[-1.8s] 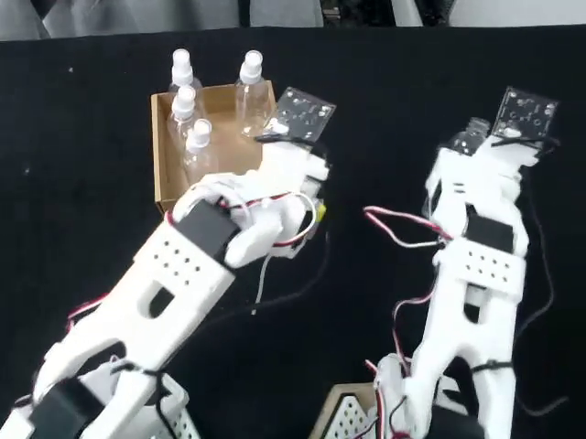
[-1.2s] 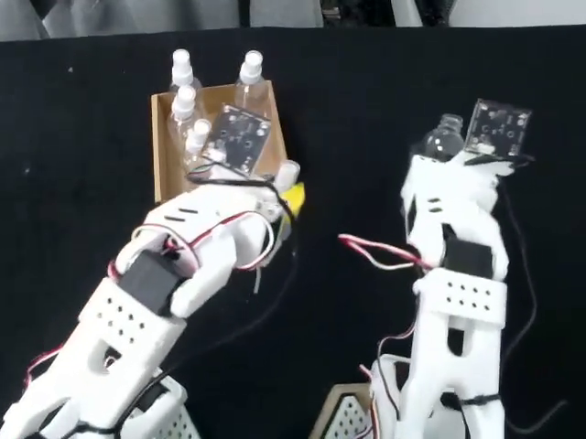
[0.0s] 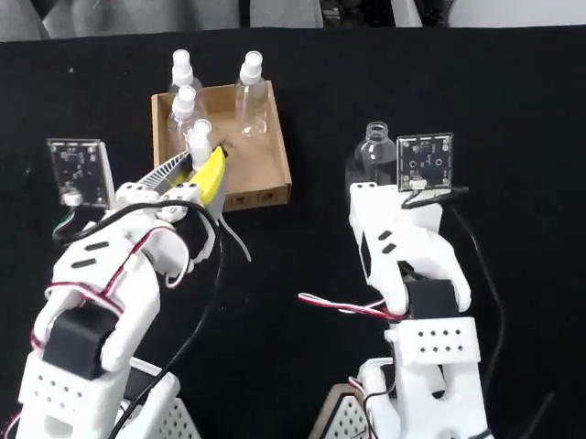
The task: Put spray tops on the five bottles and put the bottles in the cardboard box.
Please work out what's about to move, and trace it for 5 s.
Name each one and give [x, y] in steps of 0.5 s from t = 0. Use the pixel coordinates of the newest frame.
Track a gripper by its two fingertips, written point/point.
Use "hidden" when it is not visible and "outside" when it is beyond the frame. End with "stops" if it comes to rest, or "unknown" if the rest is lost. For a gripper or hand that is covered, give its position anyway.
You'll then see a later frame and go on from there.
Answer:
white spray top with tube: [204, 165] [181, 160] [154, 165] [124, 165] [114, 164] [94, 161] [95, 161] [97, 163] [97, 163] [97, 163] [90, 170]
clear plastic bottle: [374, 163] [369, 166] [335, 181] [299, 198] [266, 221] [247, 239] [241, 238] [237, 238] stops
left gripper: [195, 149]/[223, 145] [172, 147]/[201, 141] [141, 153]/[171, 146] [108, 155]/[136, 144] [98, 155]/[124, 142] [78, 155]/[102, 140] [79, 156]/[102, 140] [81, 156]/[104, 141] [81, 156]/[104, 141] [81, 156]/[104, 141] [71, 164]/[97, 149]
right gripper: [349, 157]/[394, 155] [343, 162]/[388, 157] [310, 182]/[353, 169] [277, 203]/[316, 180] [242, 231]/[278, 199] [222, 252]/[252, 214] [216, 252]/[244, 212] [210, 253]/[237, 212] stops

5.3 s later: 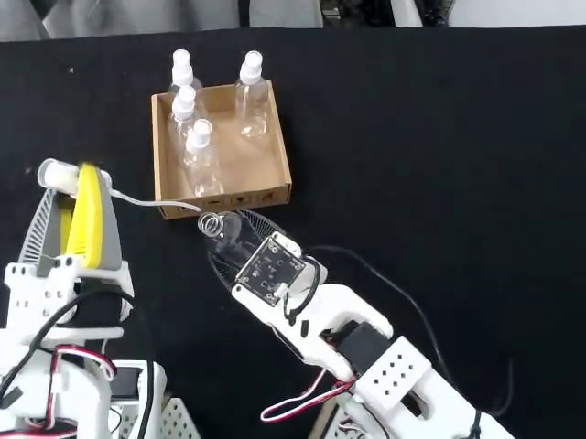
white spray top with tube: [81, 182] [83, 181] [88, 180] [111, 177] [168, 188] [188, 208] [188, 210] [187, 210] [220, 178] [233, 187] [216, 204]
clear plastic bottle: [234, 238] [234, 238] [233, 231] [229, 230] [229, 230] [229, 230] [229, 230] [229, 230] [257, 213] [263, 215] [247, 230]
left gripper: [58, 176]/[86, 162] [60, 175]/[89, 162] [64, 173]/[93, 161] [91, 170]/[119, 157] [149, 174]/[182, 168] [158, 171]/[197, 169] [136, 168]/[176, 163] [106, 169]/[145, 160] [77, 177]/[109, 160] [114, 181]/[146, 166] [166, 184]/[201, 189]
right gripper: [208, 250]/[238, 209] [208, 250]/[238, 209] [204, 243]/[235, 201] [201, 241]/[233, 199] [200, 242]/[232, 200] [200, 242]/[232, 200] [200, 242]/[232, 200] [200, 242]/[232, 200] [225, 218]/[263, 182] [231, 218]/[272, 182] [224, 247]/[255, 197]

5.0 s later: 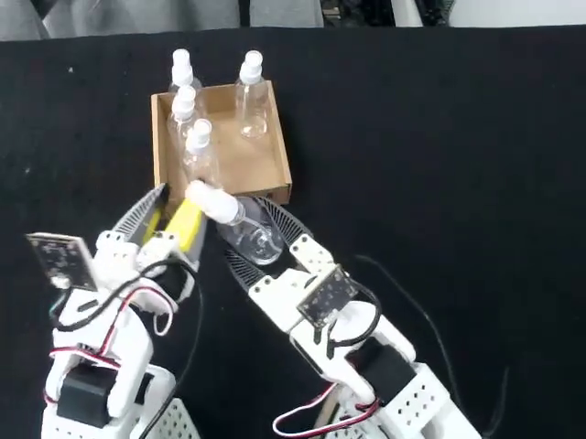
white spray top with tube: [216, 204] [233, 214] [250, 225] [247, 227] [243, 228] [244, 227] [245, 225] [252, 221] [253, 210] [244, 188] [239, 159]
clear plastic bottle: [247, 230] [248, 226] [248, 222] [247, 223] [246, 224] [248, 223] [250, 222] [255, 220] [256, 213] [249, 201] [247, 180]
left gripper: [166, 184]/[201, 189] [184, 185]/[219, 193] [202, 186]/[237, 198] [175, 186]/[202, 193] [148, 187]/[167, 188] [139, 200]/[157, 198] [135, 215]/[154, 213] [136, 228]/[155, 226] [139, 247]/[158, 245] [144, 273]/[162, 273] [148, 291]/[166, 291]
right gripper: [224, 247]/[255, 197] [225, 248]/[255, 196] [225, 249]/[256, 196] [223, 244]/[258, 197] [221, 239]/[259, 198] [222, 236]/[261, 197] [223, 233]/[263, 195] [229, 230]/[269, 194] [230, 223]/[271, 188] [222, 208]/[263, 173] [220, 186]/[261, 155]

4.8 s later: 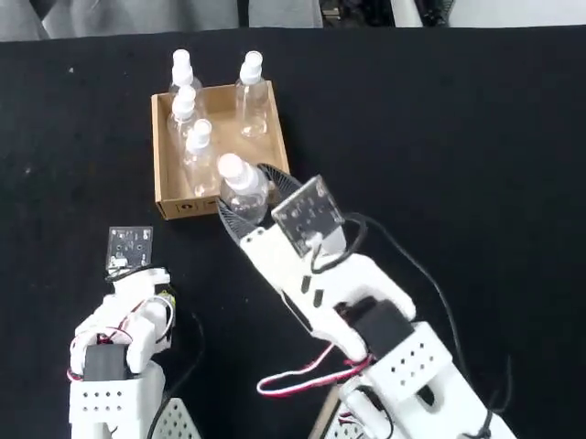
white spray top with tube: [238, 175] [240, 136] [244, 112] [254, 106] [257, 114] [255, 123] [255, 124] [255, 124] [256, 123] [262, 120] [262, 120]
clear plastic bottle: [244, 193] [250, 162] [254, 142] [260, 136] [261, 142] [260, 150] stops
right gripper: [218, 199]/[258, 165] [223, 166]/[265, 140] [229, 143]/[272, 125] [236, 135]/[278, 121] [239, 141]/[280, 129] [238, 149]/[279, 137] [238, 151]/[279, 138] [238, 151]/[279, 138] [239, 150]/[283, 137] [243, 148]/[295, 132] [243, 148]/[298, 131]

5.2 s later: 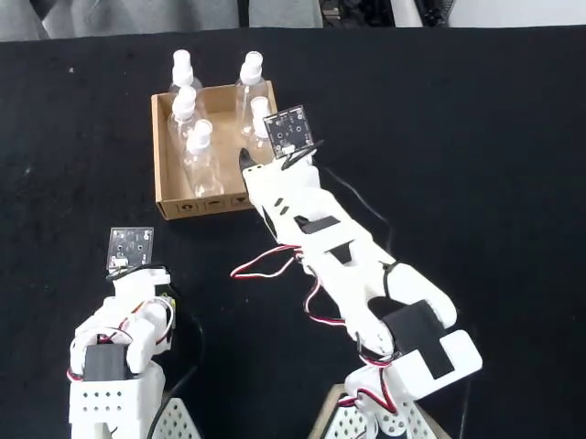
white spray top with tube: [262, 120] [261, 120] [255, 131] stops
clear plastic bottle: [263, 148] [265, 149] [262, 158] stops
right gripper: [243, 148]/[299, 131] [251, 155]/[308, 135] [255, 156]/[316, 136] [259, 156]/[322, 136] [263, 154]/[329, 134] [270, 154]/[339, 133] [277, 155]/[349, 132] [284, 161]/[358, 136] [291, 170]/[368, 142] [293, 180]/[340, 155] [292, 182]/[323, 165]

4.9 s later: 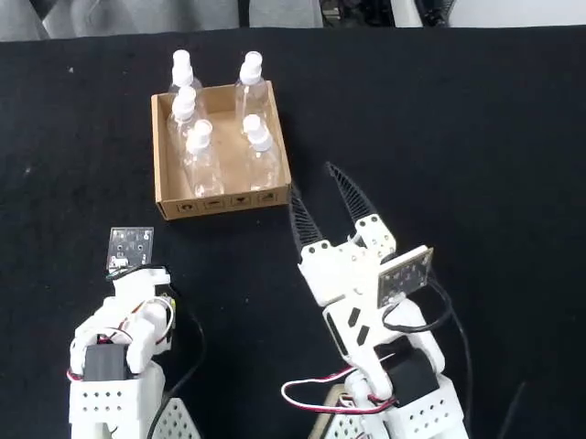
right gripper: [292, 182]/[327, 163] [291, 183]/[306, 175] [300, 185]/[313, 179] [309, 188]/[321, 183] [309, 205]/[322, 200] [308, 225]/[322, 220] [310, 253]/[324, 247] [315, 286]/[328, 280] [318, 299]/[331, 293] [319, 302]/[332, 297] [320, 306]/[333, 301]

